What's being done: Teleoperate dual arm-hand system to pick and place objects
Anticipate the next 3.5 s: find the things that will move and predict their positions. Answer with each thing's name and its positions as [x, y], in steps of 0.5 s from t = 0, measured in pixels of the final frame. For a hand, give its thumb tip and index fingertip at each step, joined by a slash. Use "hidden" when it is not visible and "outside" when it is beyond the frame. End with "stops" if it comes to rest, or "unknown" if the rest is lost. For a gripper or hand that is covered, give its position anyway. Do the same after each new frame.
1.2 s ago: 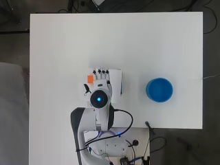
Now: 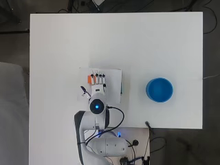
orange cube: [91, 79] [110, 80] [129, 81] [146, 81] [155, 83] [164, 84] hidden [161, 91]
white five-fingered robot hand: [81, 87]/[92, 71] [102, 86]/[112, 74] [123, 86]/[133, 77] [141, 85]/[151, 79] [150, 86]/[160, 80] [158, 86]/[169, 81] [147, 79]/[168, 71] [122, 75]/[139, 61]

